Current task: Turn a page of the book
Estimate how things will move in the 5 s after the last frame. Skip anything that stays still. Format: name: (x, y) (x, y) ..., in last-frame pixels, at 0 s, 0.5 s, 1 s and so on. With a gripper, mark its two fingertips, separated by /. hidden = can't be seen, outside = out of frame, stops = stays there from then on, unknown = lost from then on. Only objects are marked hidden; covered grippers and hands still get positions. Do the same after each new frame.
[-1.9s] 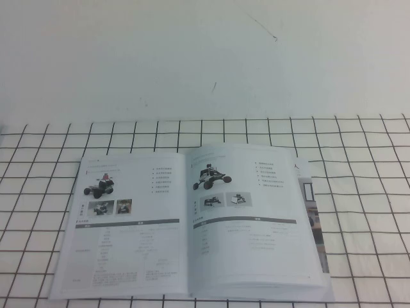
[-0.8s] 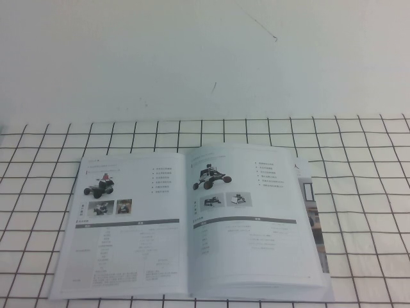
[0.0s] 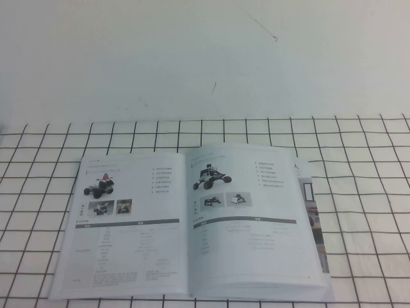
robot's left gripper: outside outside outside outside outside outside outside outside outside (90, 206)/(90, 206) (111, 181)/(111, 181)
robot's right gripper: outside outside outside outside outside outside outside outside outside (379, 209)/(380, 209) (306, 227)/(308, 225)

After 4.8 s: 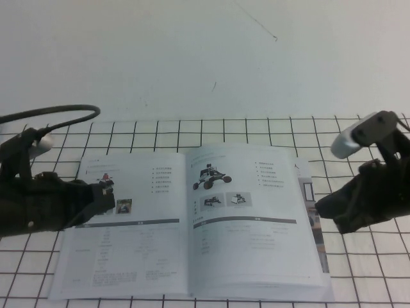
open white book: (188, 222) (188, 222) (188, 222) (184, 221) (170, 219) stops
printed book page: (250, 215) (250, 215) (250, 215) (246, 215) (230, 215) stops
robot's left gripper: (106, 195)/(106, 195) (137, 199)/(137, 199) (141, 223)/(141, 223) (125, 241)/(125, 241) (127, 247)/(127, 247) (123, 228)/(123, 228) (88, 227)/(88, 227) (90, 233)/(90, 233) (90, 232)/(90, 232) (134, 210)/(134, 210) (155, 221)/(155, 221)
robot's right gripper: (326, 215)/(326, 215) (287, 226)/(298, 219) (289, 217)/(304, 212) (290, 223)/(306, 219) (258, 209)/(273, 210) (262, 208)/(276, 207) (264, 200)/(279, 198) (279, 214)/(296, 212) (265, 216)/(281, 215) (256, 214)/(272, 213) (281, 216)/(292, 214)

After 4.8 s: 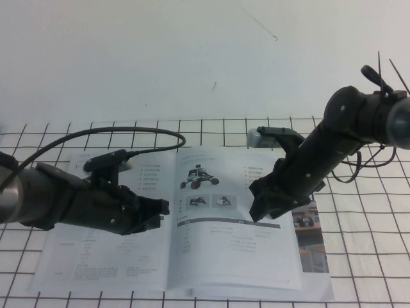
open white book: (171, 219) (172, 218) (173, 217) (166, 215) (152, 213) (174, 217) (174, 217) (174, 216) (174, 214) (174, 213) (174, 211)
printed book page: (233, 218) (233, 216) (234, 215) (225, 210) (210, 203) (234, 214) (234, 213) (227, 207) (219, 200) (211, 193) (202, 186)
robot's left gripper: (153, 219)/(153, 219) (155, 222)/(156, 222) (156, 222)/(156, 222) (156, 221)/(156, 221) (156, 221)/(156, 221) (156, 221)/(156, 221) (156, 222)/(156, 222) (156, 222)/(156, 222) (159, 227)/(159, 227) stops
robot's right gripper: (267, 216)/(283, 214) (284, 220)/(299, 218) (278, 219)/(299, 216) (244, 213)/(263, 216) (227, 201)/(243, 207) (219, 184)/(235, 190) (279, 204)/(301, 203) (279, 218)/(301, 217) (250, 207)/(269, 210) (240, 194)/(259, 199) (224, 178)/(239, 185)

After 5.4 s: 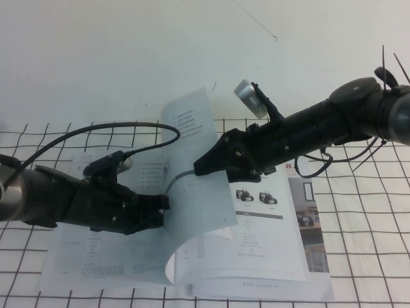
open white book: (174, 208) (176, 205) (176, 205) (176, 205) (177, 204) (179, 201) (178, 202) (178, 201) (178, 203) (176, 210) (168, 220)
printed book page: (197, 175) (210, 176) (211, 176) (209, 175) (208, 170) (199, 162) (177, 158) (146, 168) (115, 200) (114, 209) (109, 212)
brochure with photo cover: (256, 228) (256, 228) (256, 228) (256, 228) (256, 228) (256, 228) (256, 228) (256, 228) (256, 228) (254, 231) (241, 248)
robot's left gripper: (160, 220)/(160, 220) (145, 174)/(145, 174) (147, 217)/(147, 217) (211, 250)/(211, 250) (231, 251)/(232, 251) (210, 221)/(211, 221) (196, 222)/(196, 222) (169, 218)/(170, 218) (165, 202)/(165, 202) (139, 196)/(139, 196) (133, 215)/(133, 215)
robot's right gripper: (209, 167)/(222, 176) (207, 167)/(220, 176) (207, 166)/(220, 175) (203, 158)/(215, 169) (200, 157)/(212, 168) (199, 155)/(210, 166) (219, 156)/(233, 158) (252, 174)/(253, 174) (255, 202)/(255, 202) (264, 228)/(264, 228) (249, 248)/(249, 248)

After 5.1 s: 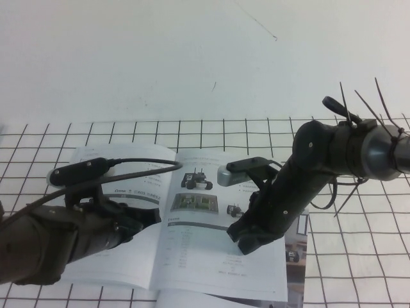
open white book: (167, 221) (186, 217) stops
printed book page: (108, 212) (124, 219) stops
robot's left gripper: (131, 217)/(131, 217) (135, 219)/(135, 219) (112, 137)/(112, 137) (18, 113)/(18, 113) (3, 179)/(3, 179) (15, 188)/(15, 188) (12, 188)/(13, 188) outside outside outside outside
robot's right gripper: (259, 248)/(259, 248) (296, 221)/(296, 221) (378, 95)/(378, 95) outside outside outside stops

